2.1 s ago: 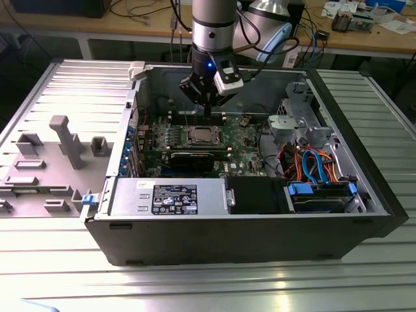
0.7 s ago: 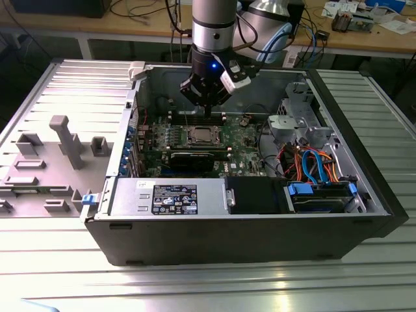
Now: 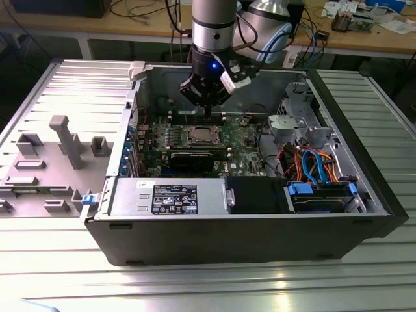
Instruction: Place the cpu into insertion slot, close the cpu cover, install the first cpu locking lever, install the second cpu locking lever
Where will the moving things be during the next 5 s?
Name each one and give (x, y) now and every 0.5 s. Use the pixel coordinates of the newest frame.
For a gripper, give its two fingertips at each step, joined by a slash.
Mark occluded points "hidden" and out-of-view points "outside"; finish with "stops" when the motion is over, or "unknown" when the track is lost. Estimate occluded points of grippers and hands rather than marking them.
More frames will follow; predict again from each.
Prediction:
gripper: (206, 124)/(206, 124) (206, 125)/(206, 125) (202, 125)/(202, 125) (201, 125)/(200, 125) (195, 125)/(195, 125) (189, 125)/(189, 125) (185, 125)/(185, 125) (185, 125)/(185, 125) stops

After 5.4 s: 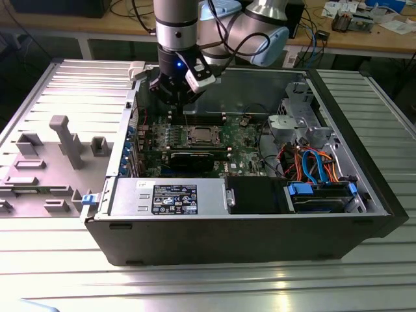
metal cpu locking lever: (186, 118) (186, 118) (186, 118) (186, 118) (187, 118) (190, 118) (194, 119) stops
gripper: (179, 123)/(179, 123) (178, 121)/(178, 121) (179, 119)/(178, 119) (180, 119)/(179, 119) (182, 119)/(182, 119) (185, 119)/(185, 119) stops

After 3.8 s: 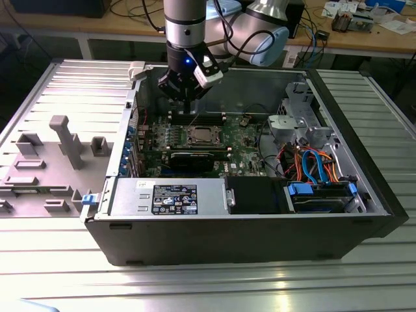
gripper: (186, 119)/(186, 119) (186, 119)/(186, 119) (186, 118)/(186, 118) (188, 117)/(188, 117) (190, 119)/(190, 119) (192, 120)/(191, 120) (194, 120)/(194, 120) (196, 121)/(196, 121) stops

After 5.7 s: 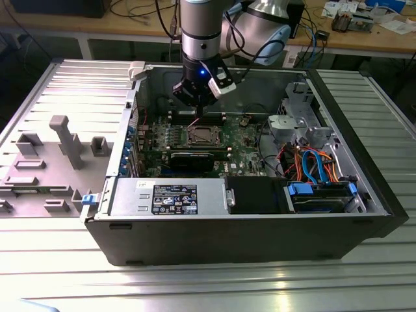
gripper: (198, 123)/(198, 123) (198, 123)/(198, 123) (199, 124)/(199, 124) (200, 124)/(200, 124) (201, 125)/(201, 125) (203, 126)/(203, 126) (205, 127)/(204, 127) (205, 128)/(205, 128) (206, 128)/(206, 128) stops

